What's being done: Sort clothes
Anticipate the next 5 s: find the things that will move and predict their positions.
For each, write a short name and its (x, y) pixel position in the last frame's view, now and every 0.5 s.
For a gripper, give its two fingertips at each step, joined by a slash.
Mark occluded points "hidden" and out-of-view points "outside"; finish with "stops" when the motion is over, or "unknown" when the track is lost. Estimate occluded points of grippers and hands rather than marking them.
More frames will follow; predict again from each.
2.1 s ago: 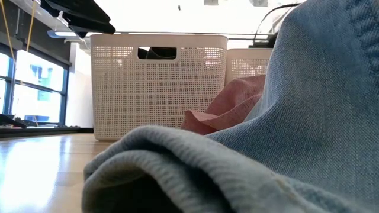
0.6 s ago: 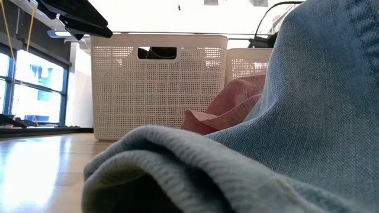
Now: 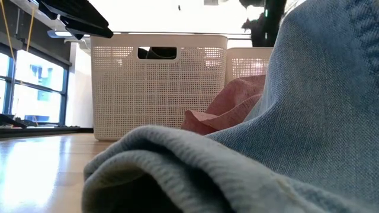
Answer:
pink garment: (240, 109) (240, 109) (240, 109) (240, 114) (241, 95) (242, 58) (243, 35) (243, 24) hidden hidden hidden
blue jeans: (272, 131) (272, 131) (272, 131) (272, 131) (261, 132) (242, 132) (238, 133) stops
left gripper: (108, 24)/(113, 35) (108, 24)/(113, 35) (109, 23)/(114, 34) (110, 21)/(115, 32) (115, 15)/(120, 26) (123, 4)/(128, 17) (132, 1)/(137, 9) (139, 0)/(143, 5) stops
right gripper: (259, 62)/(265, 63) outside (291, 53)/(314, 53) (285, 87)/(305, 89) (280, 73)/(294, 75) (279, 12)/(285, 12) outside outside outside outside outside

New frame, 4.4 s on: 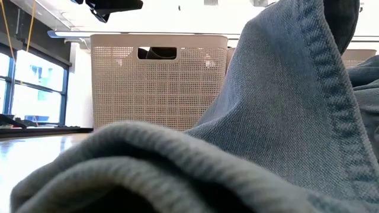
left gripper: (139, 0)/(143, 5) (140, 0)/(144, 7) (141, 0)/(145, 9) (141, 1)/(145, 10) (141, 3)/(144, 13) (140, 5)/(144, 15) (139, 9)/(142, 20) (134, 15)/(138, 25) (123, 15)/(129, 26) (118, 8)/(125, 20) (119, 9)/(126, 21)
right gripper: outside outside (249, 62)/(266, 65) (253, 66)/(267, 69) (265, 55)/(277, 57) (277, 43)/(286, 45) (281, 35)/(290, 37) (283, 33)/(292, 34) (295, 57)/(309, 58) (308, 83)/(326, 83) (299, 109)/(314, 109)

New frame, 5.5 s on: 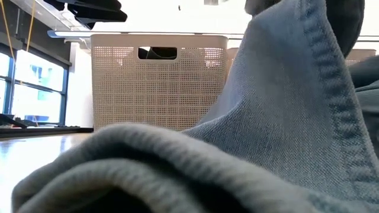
blue jeans: (239, 133) (231, 133) (222, 134) (219, 134) (219, 134) (219, 134) (219, 134) (219, 134) (216, 136) (212, 128) (220, 83)
left gripper: (121, 6)/(127, 18) (121, 7)/(127, 18) (121, 7)/(127, 19) (122, 8)/(128, 19) (123, 8)/(128, 19) (123, 9)/(129, 20) (124, 9)/(129, 20) (124, 9)/(129, 20) (125, 8)/(129, 19) (126, 4)/(131, 14) (128, 2)/(132, 10)
right gripper: (296, 112)/(305, 112) outside outside outside outside outside outside (376, 68)/(378, 68) (370, 95)/(378, 95) (370, 59)/(376, 61) outside

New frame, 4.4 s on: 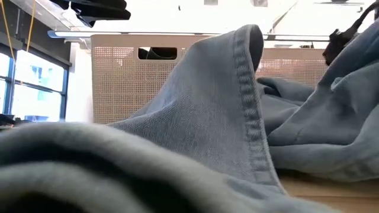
blue jeans: (210, 137) (219, 92) (227, 47) (246, 15) (308, 36) (307, 62) (302, 73) (302, 71) (302, 71) stops
left gripper: (126, 4)/(131, 15) (128, 3)/(132, 11) (129, 1)/(133, 6) (130, 0)/(133, 2) (135, 0)/(138, 0) (143, 0)/(147, 1) outside (152, 23)/(151, 28) (162, 48)/(160, 53) (155, 64)/(152, 67) (155, 66)/(152, 69)
right gripper: (370, 59)/(376, 61) outside outside outside (293, 13)/(298, 13) (266, 69)/(273, 70) (263, 79)/(270, 81) (252, 63)/(258, 64) (268, 56)/(274, 57) (278, 71)/(284, 72) (270, 66)/(275, 68)

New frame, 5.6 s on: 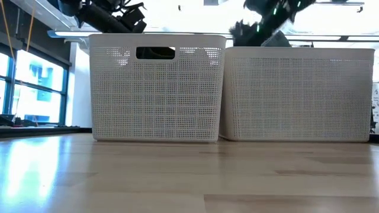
blue jeans: (301, 74) (303, 74) (303, 74) (303, 75) (303, 76) (301, 74) (301, 74) (298, 74) (291, 73) (291, 73) (298, 73)
white perforated basket: (156, 88) (156, 88) (156, 88) (156, 88) (156, 88) (156, 88) (156, 88) (147, 87) (133, 86) stops
white perforated basket: (297, 95) (300, 94) (300, 94) (300, 94) (299, 94) (297, 94) (297, 94) (294, 94) (288, 93) (288, 93) (295, 92)
dark clothes: (156, 93) (156, 93) (156, 93) (156, 93) (156, 93) (156, 93) (156, 93) (148, 92) (134, 92) stops
left gripper: (158, 59)/(156, 63) (169, 47)/(166, 52) (168, 43)/(165, 47) (156, 12)/(151, 19) (153, 14)/(147, 19) (153, 10)/(147, 16) (153, 9)/(147, 14) (154, 8)/(148, 13) (156, 6)/(151, 11) (146, 16)/(141, 21) (142, 12)/(137, 18)
right gripper: (238, 65)/(244, 67) (255, 83)/(261, 85) (243, 62)/(249, 64) (293, 57)/(299, 57) (308, 80)/(314, 80) (301, 63)/(306, 63) (298, 57)/(303, 57) (291, 67)/(297, 67) (278, 71)/(284, 72) (238, 62)/(244, 64) (252, 77)/(258, 79)

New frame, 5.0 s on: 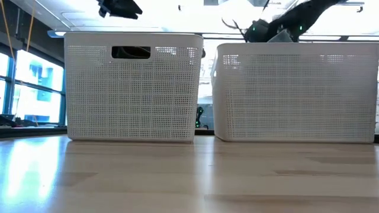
left gripper: (142, 12)/(137, 18) outside outside outside outside outside outside outside (103, 15)/(99, 16) (105, 29)/(102, 31) (77, 8)/(74, 9)
right gripper: (252, 77)/(258, 79) (261, 9)/(266, 11) outside (335, 0)/(340, 3) (317, 17)/(321, 21) (304, 34)/(307, 38) (307, 49)/(308, 53) (305, 49)/(307, 53) stops

